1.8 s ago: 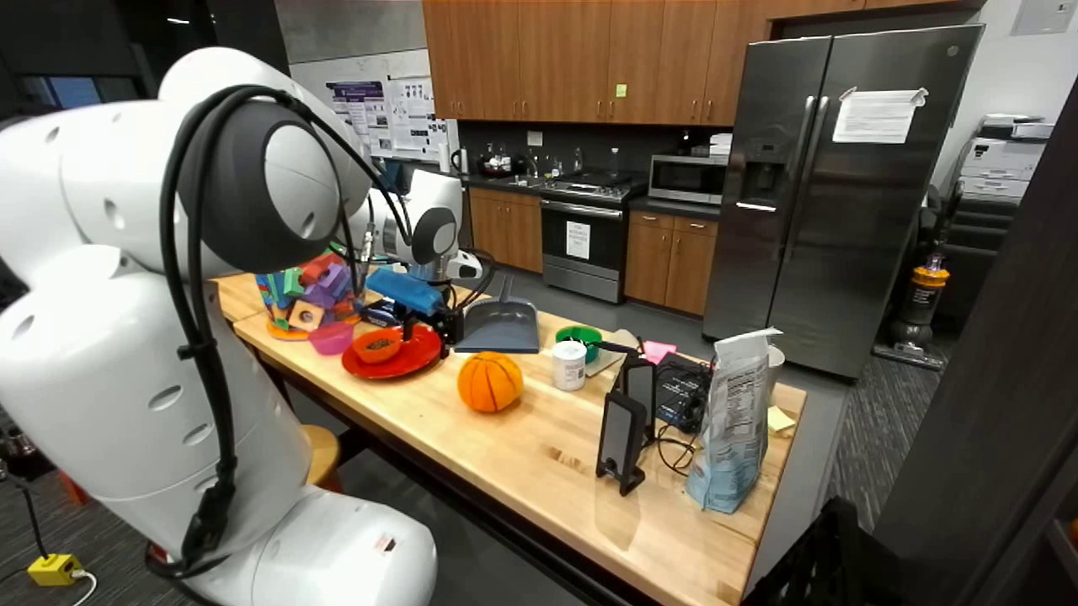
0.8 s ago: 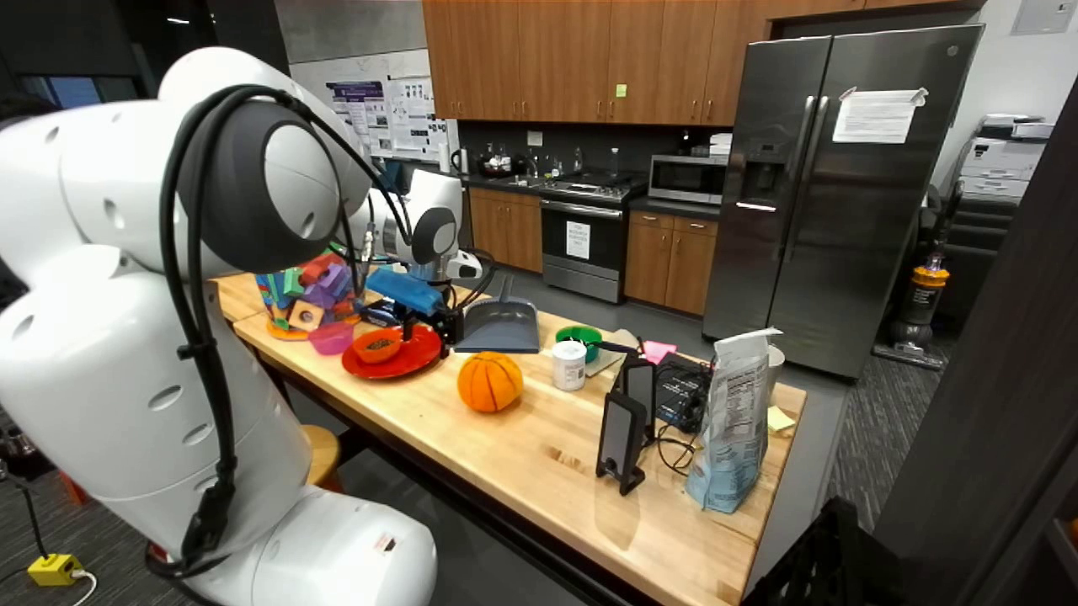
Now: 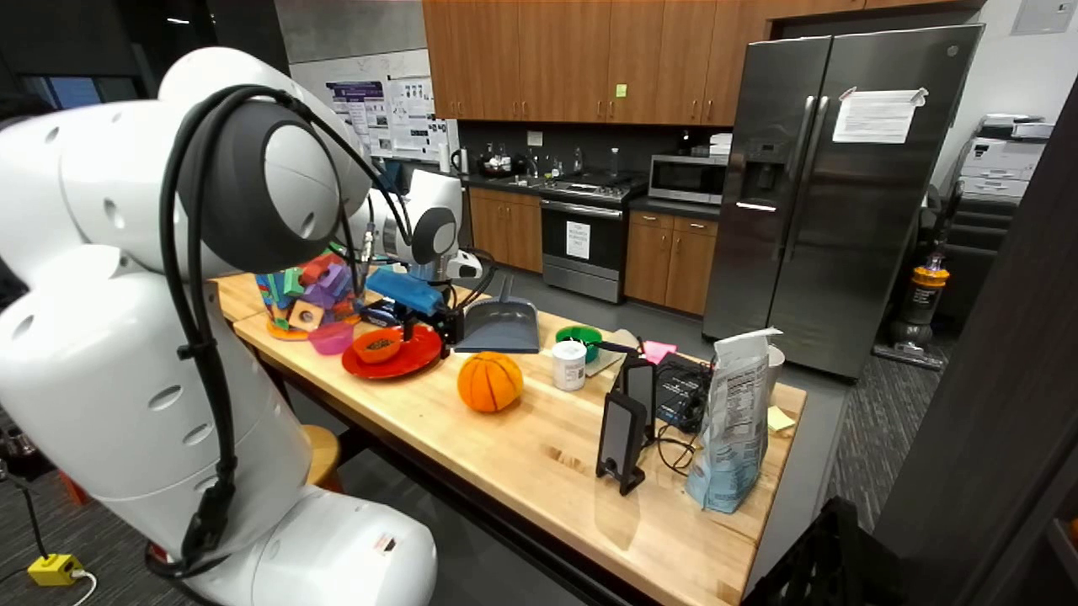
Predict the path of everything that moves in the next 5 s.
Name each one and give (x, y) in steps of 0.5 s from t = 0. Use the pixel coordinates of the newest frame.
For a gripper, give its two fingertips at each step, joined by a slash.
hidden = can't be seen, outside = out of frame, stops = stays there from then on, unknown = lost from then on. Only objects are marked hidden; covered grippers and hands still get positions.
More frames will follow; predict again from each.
gripper: (444, 358)/(410, 342) (456, 356)/(420, 344) (450, 367)/(417, 354) (437, 375)/(409, 360) (436, 360)/(414, 339) (444, 357)/(420, 338) (437, 358)/(419, 336) (496, 335)/(486, 323) (517, 332)/(512, 325) stops

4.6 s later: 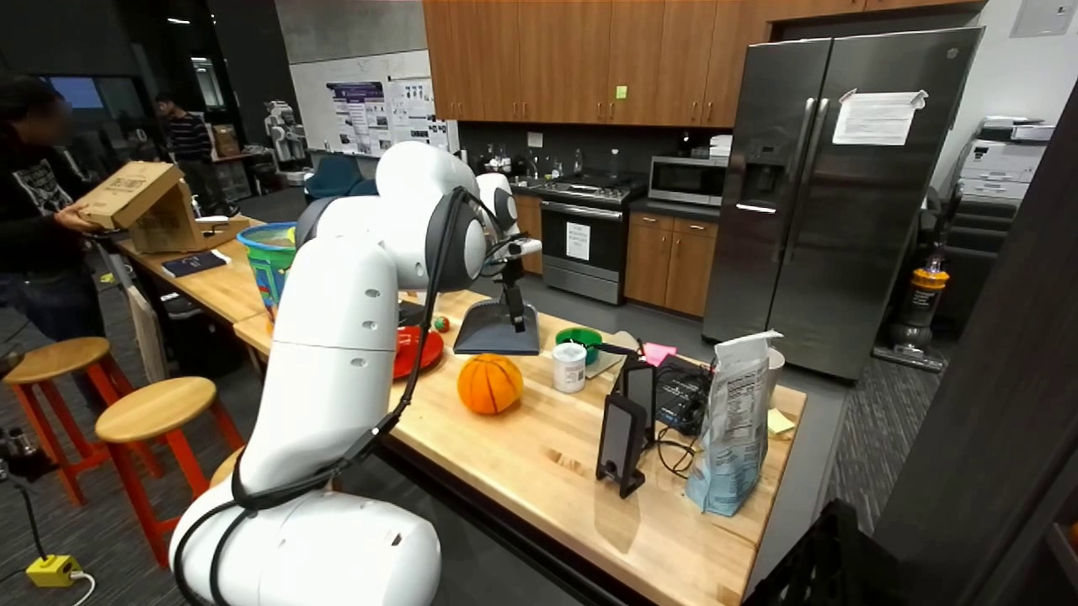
gripper: (520, 331)/(516, 324) (525, 325)/(521, 316) (540, 307)/(540, 295) (536, 321)/(537, 309) (534, 341)/(537, 330) (525, 345)/(532, 332) (523, 346)/(531, 333) (501, 341)/(512, 325) (452, 376)/(471, 351) (399, 436)/(422, 401) (386, 448)/(409, 410)

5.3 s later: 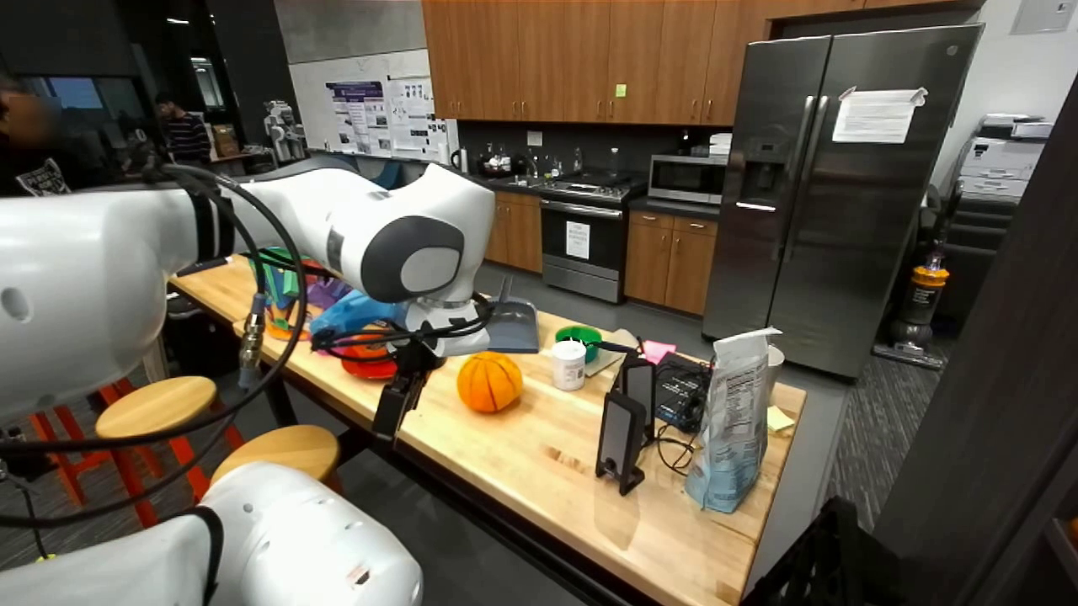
gripper: (386, 449)/(409, 410) (399, 434)/(417, 397) (416, 425)/(428, 393) (426, 425)/(434, 397) (432, 423)/(437, 397) (443, 414)/(444, 391) (448, 422)/(447, 402) (458, 419)/(456, 400) stops

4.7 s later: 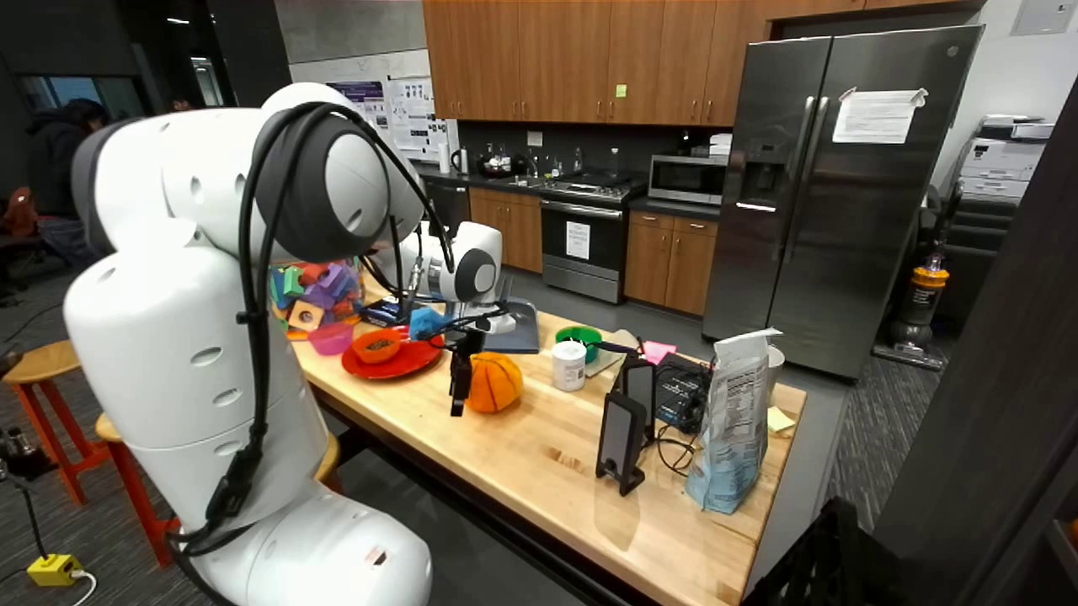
orange plush ball: (490, 382) (494, 379) (502, 372) (507, 367) stops
gripper: (457, 416)/(454, 397) (469, 419)/(465, 400) (483, 406)/(477, 386) (479, 396)/(467, 373) (477, 395)/(464, 372) (477, 394)/(464, 372) (482, 391)/(459, 372) (491, 386)/(458, 375) (485, 391)/(450, 381) (468, 412)/(432, 402) (476, 409)/(441, 400)

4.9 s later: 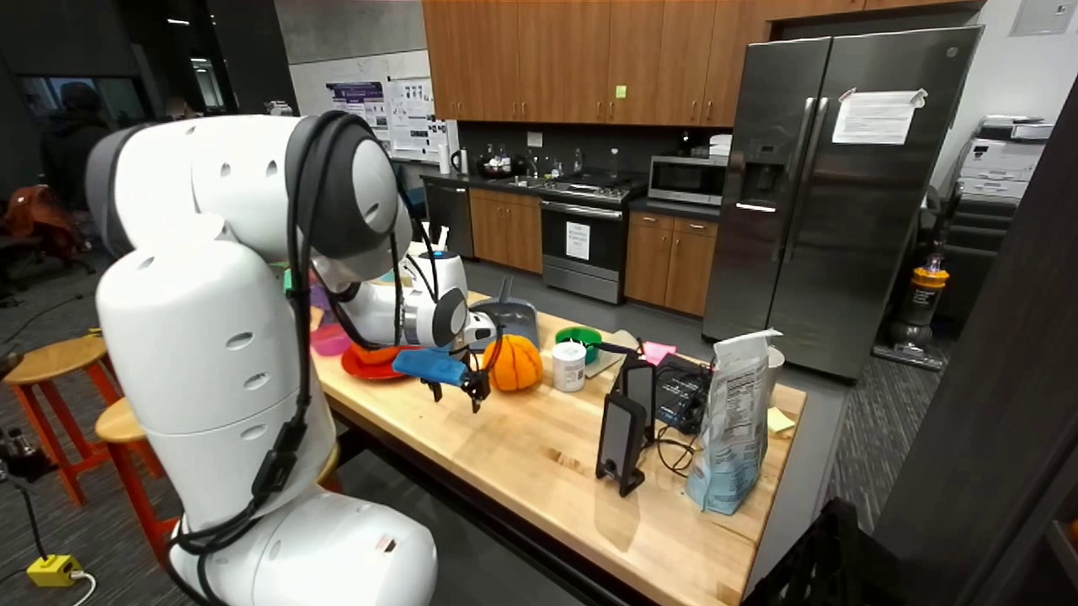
gripper: (476, 410)/(441, 400) (472, 410)/(437, 402) (465, 414)/(430, 405) (459, 417)/(425, 408) (469, 413)/(434, 405) (490, 409)/(456, 401) (495, 402)/(461, 395) (494, 391)/(460, 386) (498, 384)/(464, 379) stops

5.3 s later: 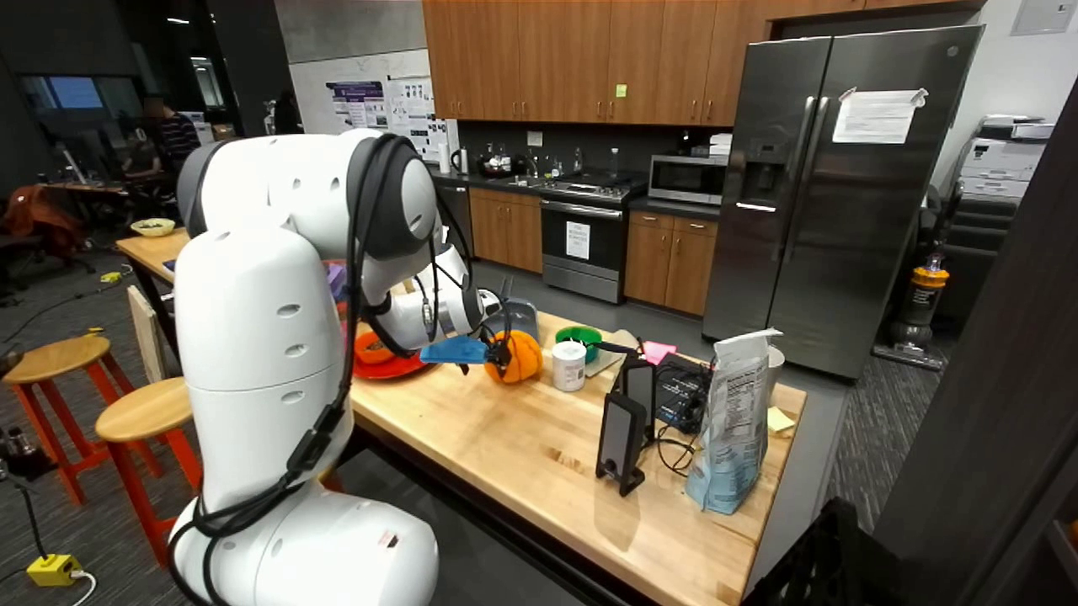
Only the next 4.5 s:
gripper: (502, 374)/(469, 373) (504, 368)/(470, 368) (501, 363)/(467, 364) (472, 329)/(440, 332) (471, 327)/(438, 329) (466, 329)/(434, 331) (472, 319)/(440, 319) (484, 299)/(450, 301) (471, 332)/(434, 333) (460, 366)/(421, 369)

